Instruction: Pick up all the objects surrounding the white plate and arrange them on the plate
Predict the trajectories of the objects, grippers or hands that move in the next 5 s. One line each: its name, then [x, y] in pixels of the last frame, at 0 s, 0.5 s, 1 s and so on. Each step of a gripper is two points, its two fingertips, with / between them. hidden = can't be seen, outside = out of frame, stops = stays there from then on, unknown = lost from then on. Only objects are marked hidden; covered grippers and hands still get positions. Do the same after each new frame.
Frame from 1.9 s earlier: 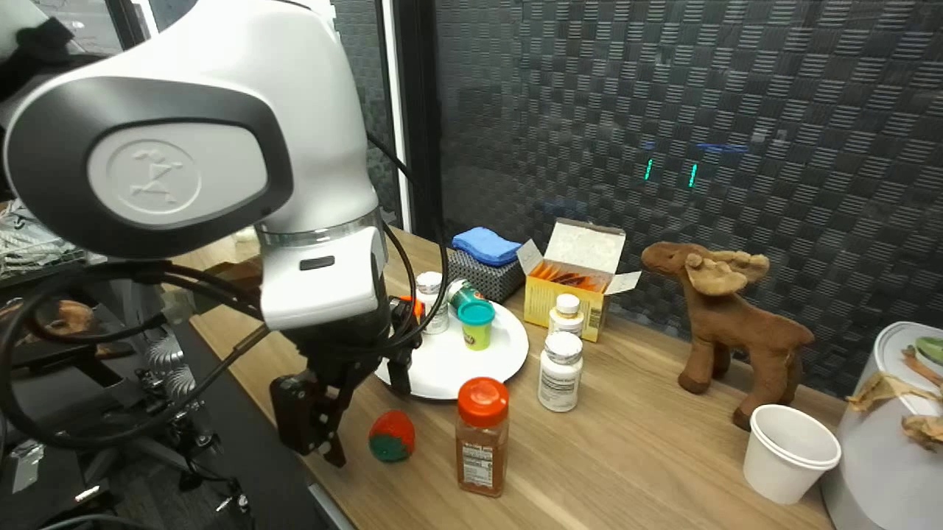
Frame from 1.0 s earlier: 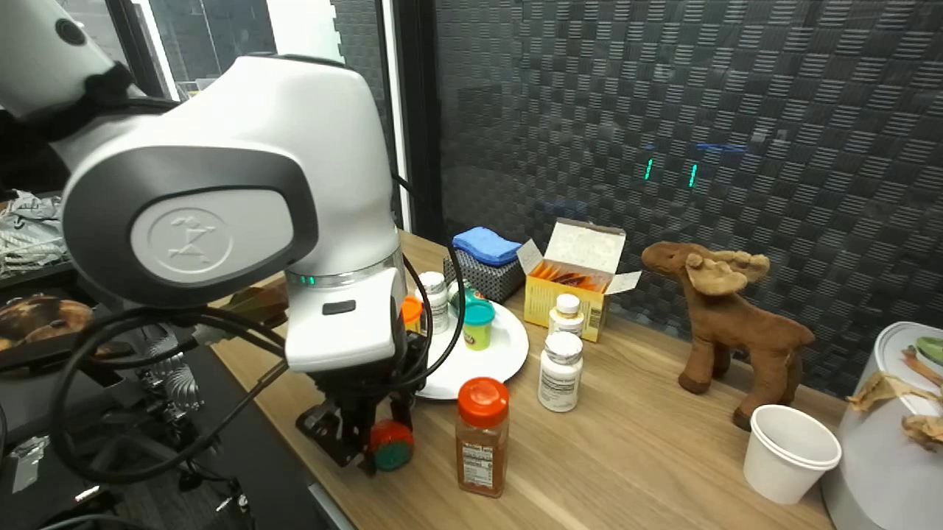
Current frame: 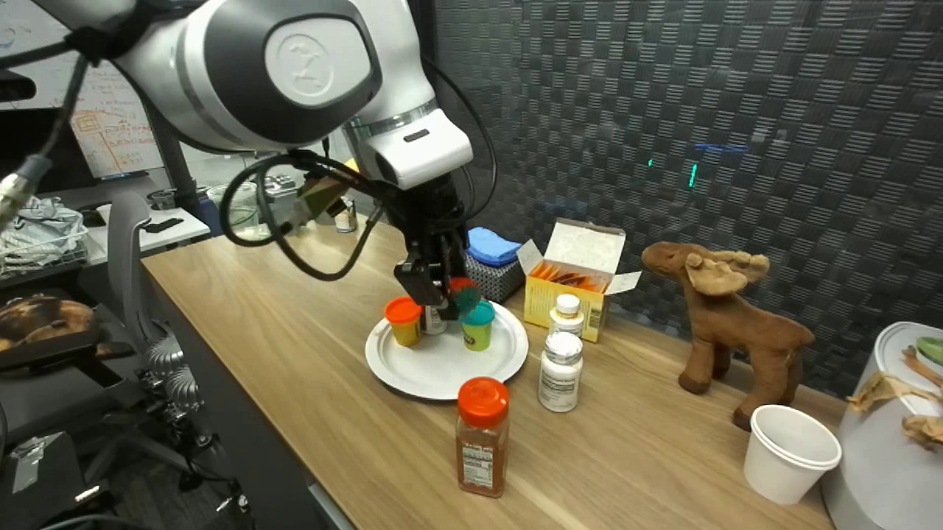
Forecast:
red plush strawberry: [461, 296] [468, 306] [483, 299] [472, 303] [449, 325] [426, 363] [446, 339] [454, 357] [455, 363] stops
gripper: [451, 318]/[463, 292] [457, 327]/[464, 303] [476, 320]/[483, 295] [465, 322]/[472, 297] [443, 347]/[451, 319] [434, 360]/[447, 312] [442, 342]/[454, 289] [395, 346]/[423, 288] [353, 383]/[399, 316] [372, 427]/[424, 352] [448, 424]/[485, 351]

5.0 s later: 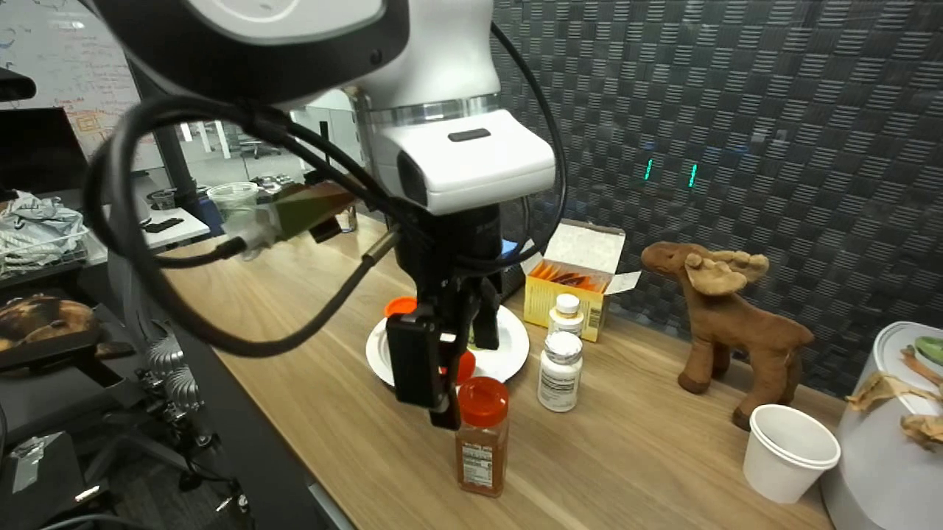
spice jar with red lid: [482, 437] [482, 437] [482, 438] [474, 412] [455, 356] [404, 252] [407, 280] [422, 305] [432, 314] [445, 309] [445, 302]
gripper: [448, 424]/[485, 351] [474, 430]/[502, 361] [466, 437]/[490, 383] [465, 447]/[483, 409] [445, 356]/[457, 329] [391, 233]/[397, 221] [401, 273]/[404, 260] [415, 300]/[417, 285] [427, 311]/[429, 293] [440, 303]/[443, 286] [440, 299]/[443, 281]

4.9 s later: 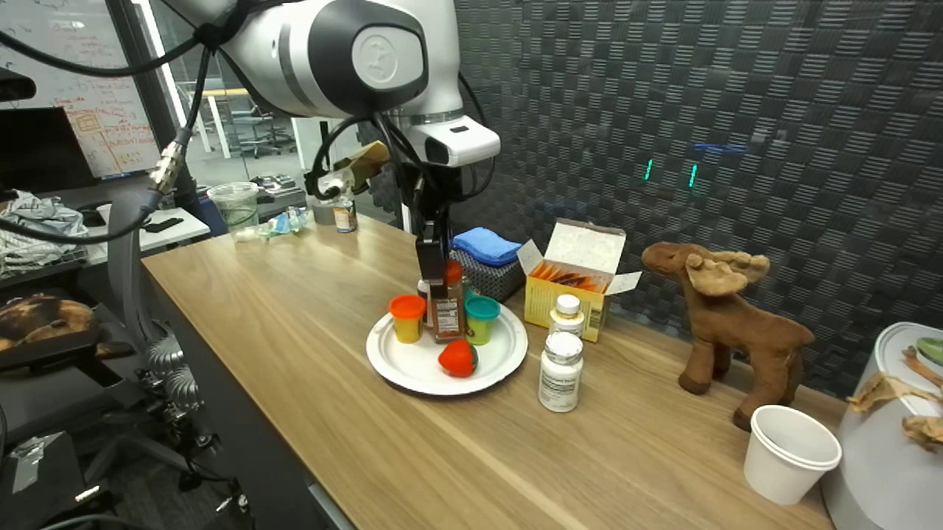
wide white pill bottle: [560, 372] [560, 372] [560, 372] [560, 372] [560, 372] [562, 376] [564, 379] [564, 380] [564, 385] [520, 370] [461, 347]
gripper: [441, 298]/[444, 280] [435, 304]/[437, 287] [446, 287]/[448, 258] [501, 299]/[506, 260] [538, 365]/[546, 316] [541, 386]/[552, 337] [552, 378]/[559, 343] [551, 387]/[562, 336] [558, 393]/[566, 355] [542, 374]/[546, 350] [439, 324]/[447, 307]

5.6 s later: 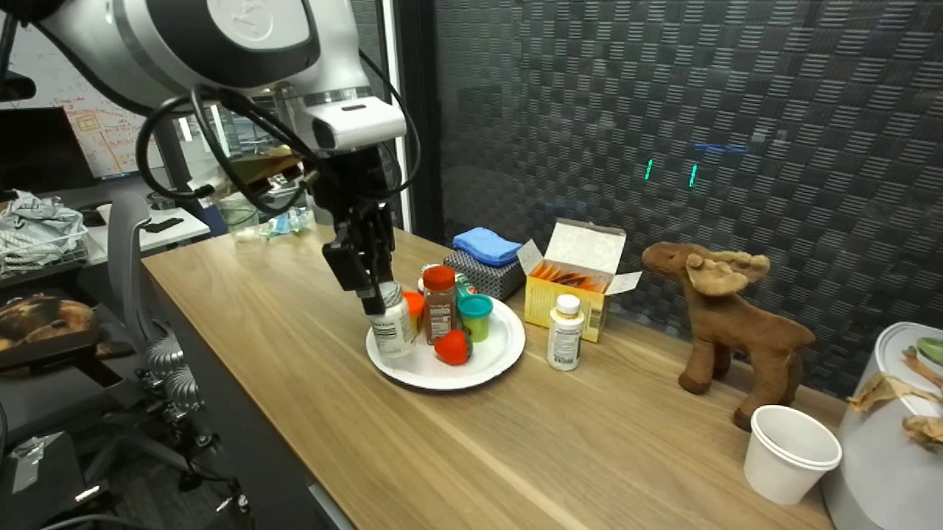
slim white bottle with yellow neck: [564, 333] [564, 333] [564, 333] [564, 333] [564, 333] [564, 332] [564, 332] [564, 331] [553, 311] [468, 301] [392, 337]
gripper: [378, 311]/[387, 294] [398, 327]/[403, 307] [393, 313]/[397, 286] [402, 313]/[411, 272] [480, 322]/[489, 276] [547, 319]/[550, 278] [568, 319]/[569, 289] [577, 322]/[577, 310] [563, 299]/[564, 287] [474, 284]/[479, 273] [396, 322]/[405, 309]

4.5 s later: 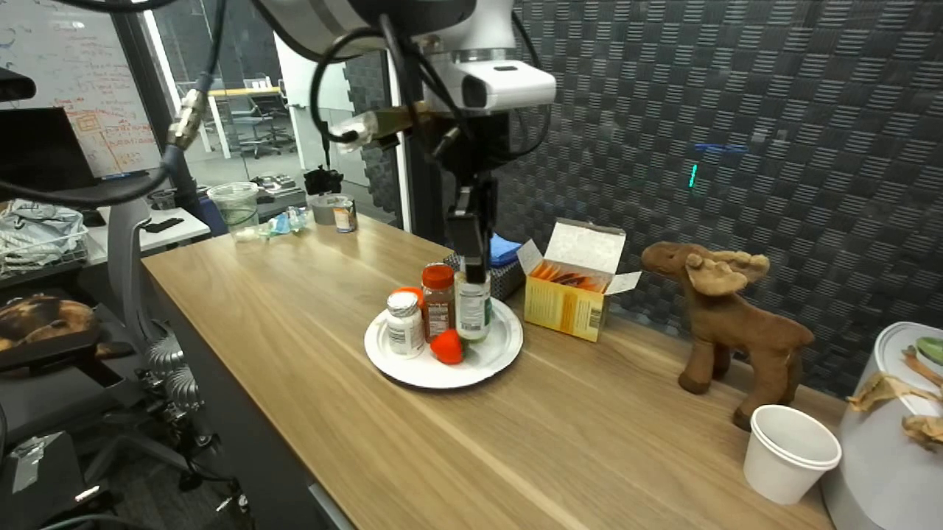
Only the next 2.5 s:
slim white bottle with yellow neck: [473, 299] [397, 335] [401, 334] [408, 334] [421, 334] [432, 334]
gripper: [482, 282]/[486, 271] [398, 320]/[407, 307] [401, 321]/[409, 307] [407, 322]/[415, 308] [425, 325]/[430, 312] [436, 326]/[441, 309]

